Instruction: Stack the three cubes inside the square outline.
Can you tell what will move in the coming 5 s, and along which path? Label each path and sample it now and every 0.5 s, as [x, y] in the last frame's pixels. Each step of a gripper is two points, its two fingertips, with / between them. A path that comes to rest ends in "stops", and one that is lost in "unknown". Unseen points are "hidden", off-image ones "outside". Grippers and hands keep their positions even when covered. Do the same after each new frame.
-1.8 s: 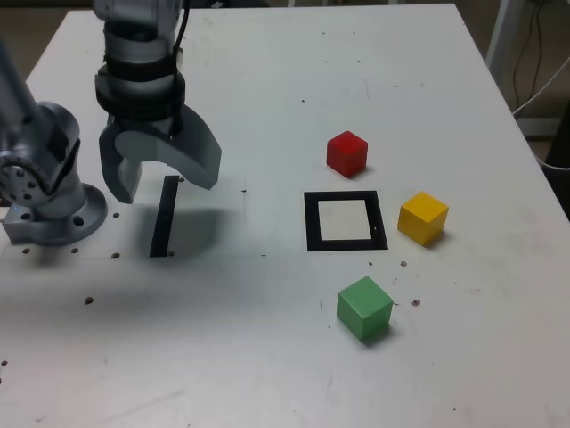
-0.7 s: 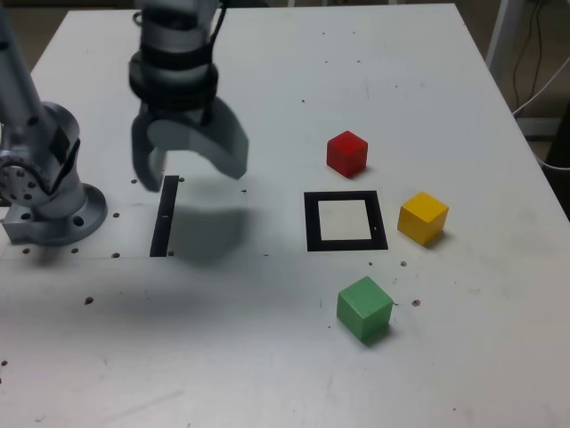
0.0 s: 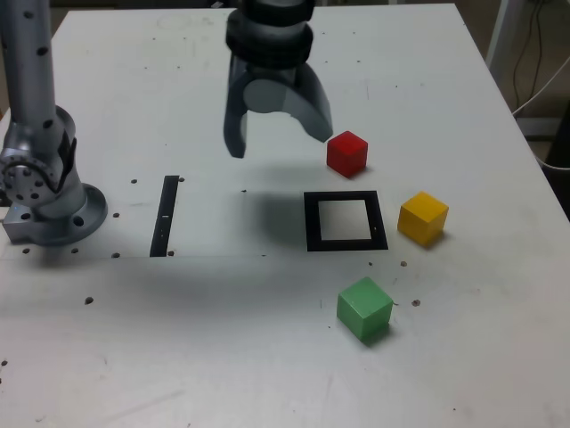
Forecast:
gripper: [318, 158]/[241, 146] [354, 144]/[280, 133] [377, 136]/[307, 125] [377, 136]/[309, 123] [377, 138]/[311, 111] [388, 149]/[326, 118] [378, 157]/[319, 123] [376, 169]/[318, 135] [374, 177]/[320, 144] [358, 169]/[323, 148] [345, 156]/[326, 145]

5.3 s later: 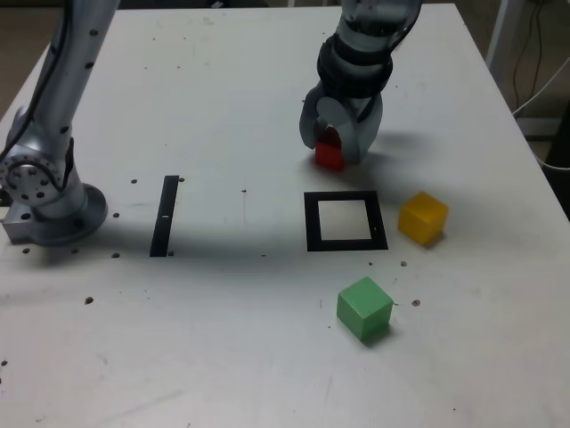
red cube: [333, 149] [332, 138] [319, 131] [318, 146] [331, 177] [340, 202] [341, 211] stops
gripper: [344, 155]/[326, 145] [342, 146]/[323, 137] [330, 135]/[307, 129] [330, 147]/[305, 143] [342, 179]/[317, 176] [350, 206]/[325, 203] [380, 216]/[321, 210] [389, 220]/[316, 212] [384, 191]/[307, 185] [379, 167]/[299, 162] [390, 165]/[310, 160]

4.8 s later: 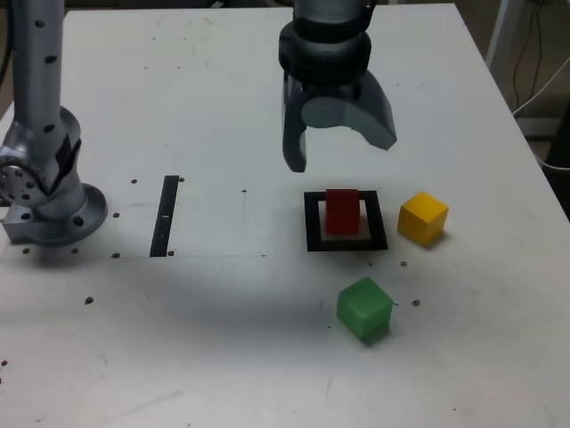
gripper: [382, 162]/[302, 158] [411, 170]/[330, 163] [458, 181]/[375, 171] [474, 193]/[391, 179] [473, 200]/[391, 179] [472, 212]/[397, 173] [474, 216]/[402, 173] [471, 226]/[403, 182] [465, 244]/[402, 199] [442, 237]/[401, 208] [425, 228]/[404, 213]

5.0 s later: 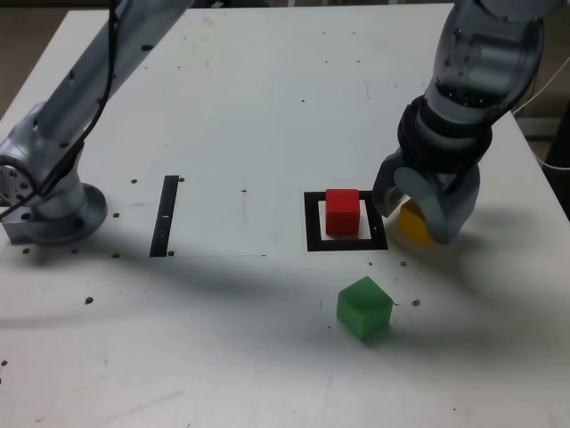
yellow cube: [422, 219] [417, 204] [411, 190] [392, 179] [365, 172] [348, 171] [343, 174] [344, 182] [345, 187] stops
gripper: [425, 228]/[404, 213] [425, 228]/[404, 214] [421, 216]/[399, 202] [409, 174]/[384, 162] [375, 174]/[349, 166] [356, 181]/[331, 175] [349, 183]/[324, 178] [352, 193]/[327, 187] [393, 206]/[322, 188] [390, 193]/[313, 175] [380, 161]/[298, 145]

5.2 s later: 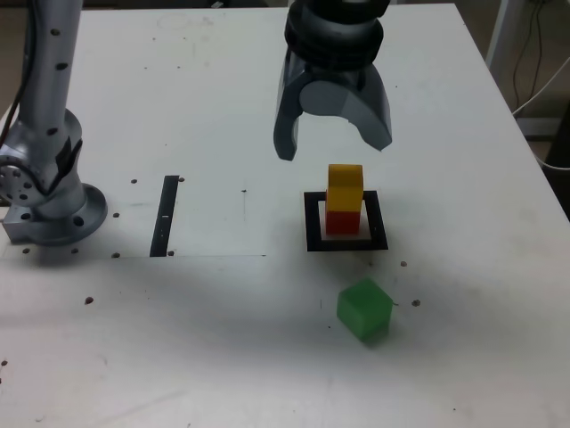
gripper: [375, 163]/[293, 146] [384, 210]/[295, 187] [415, 284]/[320, 254] [415, 293]/[321, 260] [420, 312]/[333, 257] [413, 320]/[342, 249] [413, 318]/[344, 247] [409, 346]/[345, 275] [408, 352]/[350, 290] [376, 326]/[354, 303] [372, 323]/[354, 304]

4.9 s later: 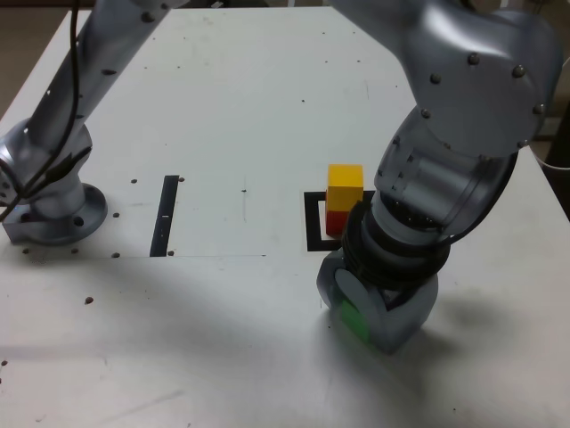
green cube: [367, 312] [359, 303] [359, 230] [353, 149] [343, 133] [341, 148] [346, 156] [345, 161] stops
gripper: [372, 323]/[354, 304] [368, 318]/[349, 299] [374, 249]/[352, 233] [368, 169]/[344, 159] [352, 148]/[328, 142] [348, 167]/[324, 161] [350, 171]/[326, 165] [350, 177]/[326, 171] [395, 190]/[318, 168] [396, 168]/[314, 149] [389, 145]/[303, 128]

